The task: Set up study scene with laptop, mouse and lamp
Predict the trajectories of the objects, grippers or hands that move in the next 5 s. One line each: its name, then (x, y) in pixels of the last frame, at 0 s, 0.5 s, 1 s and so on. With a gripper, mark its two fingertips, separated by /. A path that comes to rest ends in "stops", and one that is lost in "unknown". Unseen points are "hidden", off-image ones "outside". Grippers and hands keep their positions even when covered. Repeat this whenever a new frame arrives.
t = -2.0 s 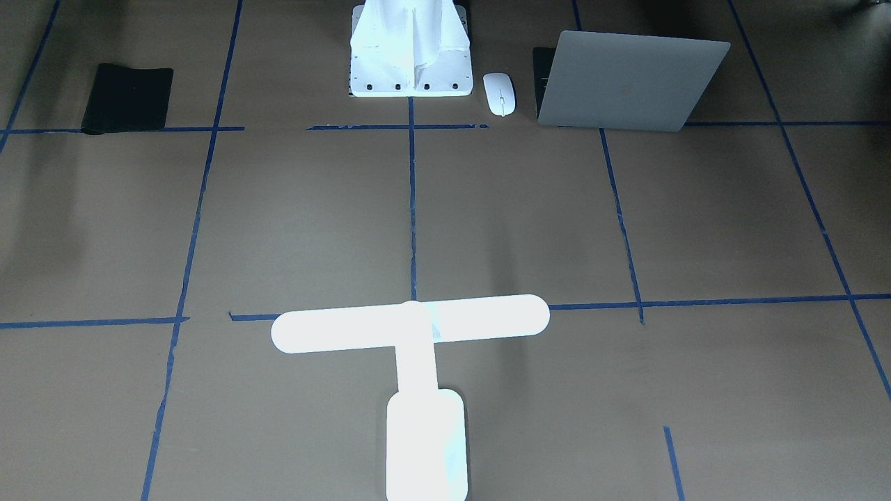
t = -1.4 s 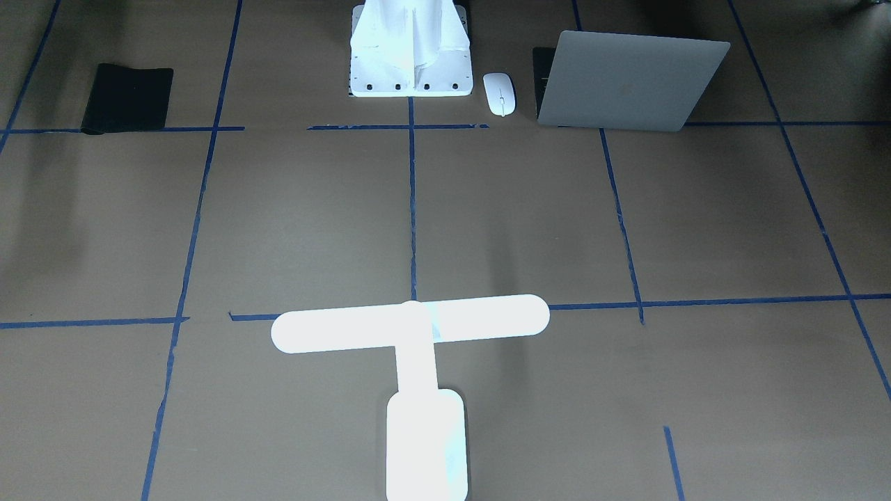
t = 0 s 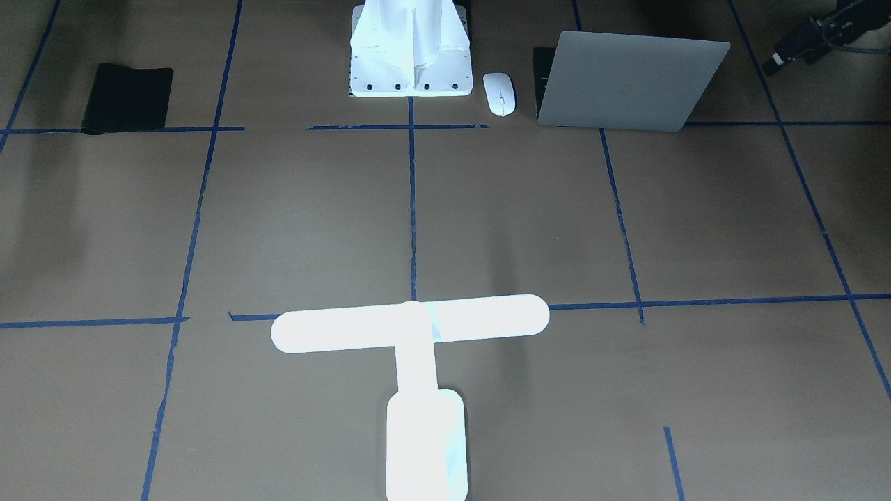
silver laptop: (626, 81) (626, 81) (626, 81) (626, 81) (626, 81) (626, 81) (626, 81) (627, 87) (630, 112) (633, 138) (575, 181)
robot's left gripper: (806, 64)/(768, 74) (735, 37)/(709, 60) (700, 28)/(683, 59) (687, 19)/(675, 53) (665, 24)/(655, 60) (657, 30)/(653, 66) (650, 37)/(652, 70) (642, 40)/(643, 66) (641, 52)/(641, 54) (643, 98)/(642, 100) (599, 189)/(599, 191)

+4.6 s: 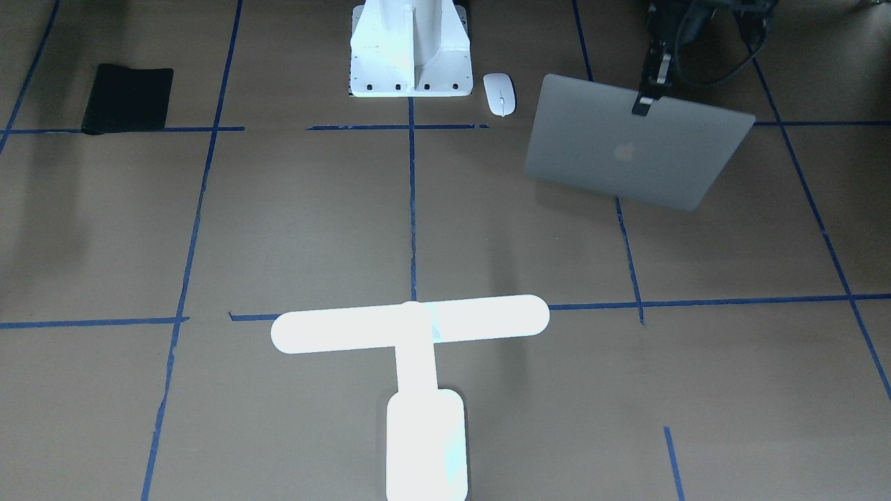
silver laptop: (633, 142) (566, 188) (498, 233) (447, 266) (436, 268) stops
robot's left gripper: (639, 111)/(639, 113) (590, 198)/(590, 201) (505, 238)/(505, 240) (442, 251)/(442, 254) (437, 275)/(437, 278) (435, 277)/(435, 280) (434, 257)/(429, 294) (472, 207)/(459, 246) (519, 175)/(497, 206) (530, 179)/(505, 208) (536, 182)/(510, 211)
robot's right gripper: outside outside outside outside outside outside outside outside (81, 145)/(36, 144) (101, 126)/(59, 123) (105, 124)/(63, 121)

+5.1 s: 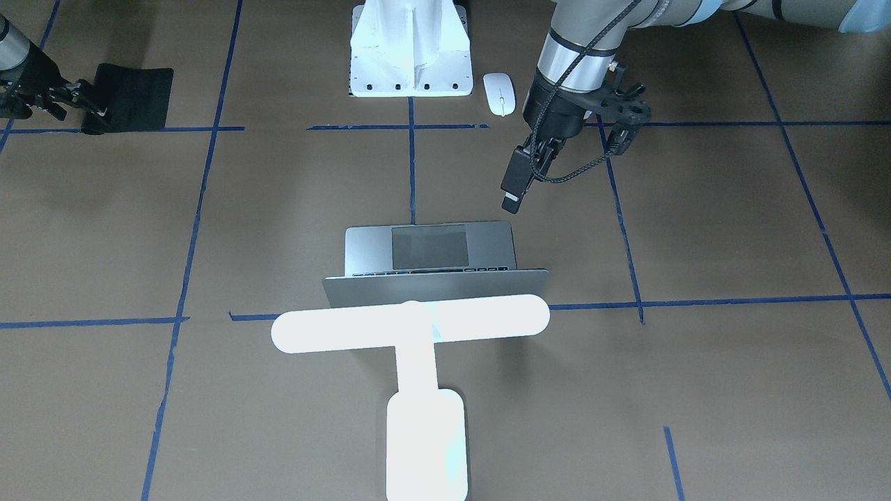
black mouse pad: (128, 99) (135, 99) (142, 100) (159, 112) (201, 153) (220, 201) (225, 252) (230, 304) (232, 327) stops
robot's left gripper: (536, 182)/(510, 211) (537, 182)/(511, 211) (537, 181)/(512, 210) (541, 181)/(517, 210) (545, 182)/(521, 211) (554, 186)/(531, 216) (555, 187)/(533, 217) (556, 186)/(534, 217) (560, 184)/(539, 215) (571, 162)/(548, 190) (555, 110)/(518, 127)
robot's right gripper: (107, 124)/(65, 120) (111, 122)/(75, 119) (99, 122)/(90, 121) (128, 126)/(127, 126) (167, 162)/(166, 162) (208, 227)/(208, 227) (215, 294)/(213, 294) (211, 351)/(208, 350) (221, 349)/(169, 340) (166, 298)/(105, 288) (111, 234)/(51, 227)

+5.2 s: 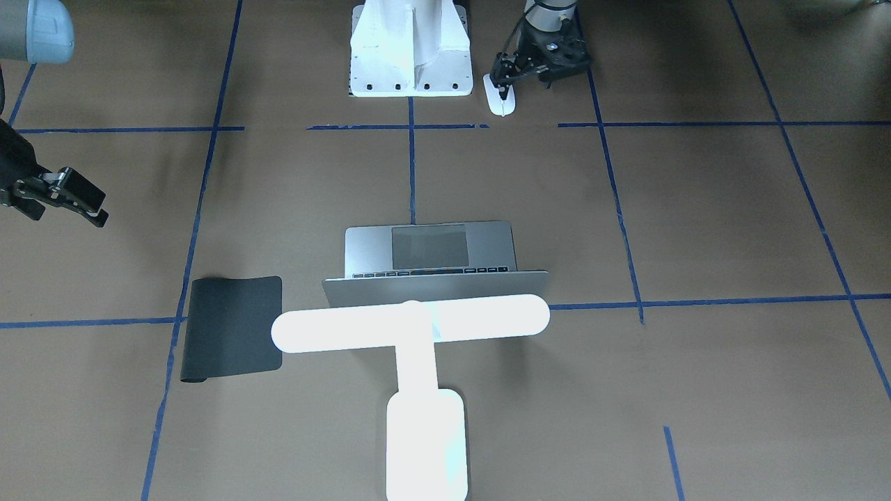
white computer mouse: (500, 93) (500, 93) (500, 93) (500, 93) (500, 93) (500, 93) (500, 93) (500, 93) (483, 110) (465, 129) (390, 170)
robot's left gripper: (544, 91)/(504, 102) (534, 79)/(494, 85) (516, 83)/(477, 85) (516, 87)/(476, 90) (517, 89)/(478, 92) (517, 93)/(478, 96) (515, 96)/(481, 99) (511, 97)/(485, 99) (513, 106)/(486, 109) (482, 133)/(452, 131) (408, 176)/(377, 172)

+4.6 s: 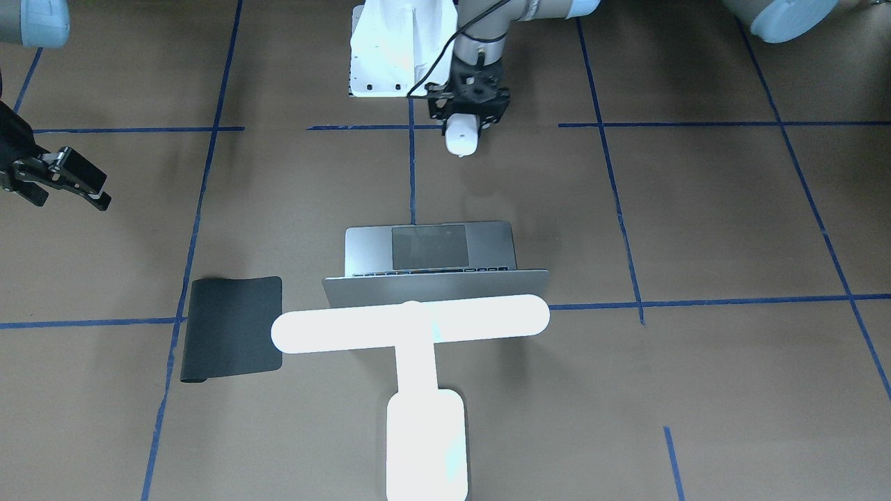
white computer mouse: (462, 132) (378, 176) (310, 221) (263, 258) (249, 271) (235, 284) (240, 294) (247, 303) (252, 310) stops
robot's left gripper: (474, 139)/(444, 137) (396, 182)/(365, 178) (320, 226)/(287, 225) (279, 267)/(243, 265) (255, 283)/(216, 281) (256, 291)/(217, 290) (264, 294)/(219, 293) (260, 288)/(201, 282) (249, 269)/(190, 261) (297, 233)/(237, 228) (444, 208)/(390, 199)
robot's right gripper: (106, 207)/(47, 203) (93, 208)/(34, 203) (63, 210)/(3, 205) (57, 211)/outside (57, 212)/outside (58, 212)/outside (57, 212)/outside (58, 212)/outside (60, 210)/outside (55, 202)/outside (51, 191)/outside

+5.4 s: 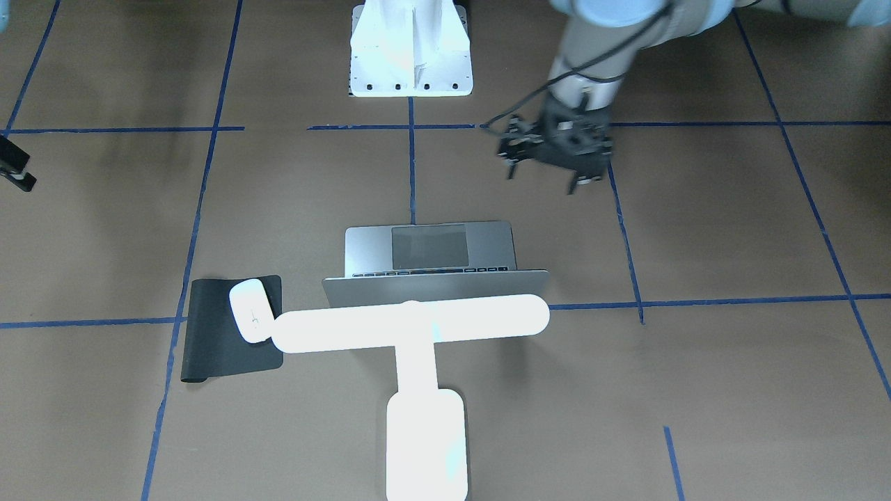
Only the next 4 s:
robot's left gripper: (571, 191)/(516, 178) (763, 172)/(704, 155) outside/(859, 162) outside outside outside outside outside outside
robot's right gripper: (25, 188)/outside outside outside outside outside outside outside outside outside

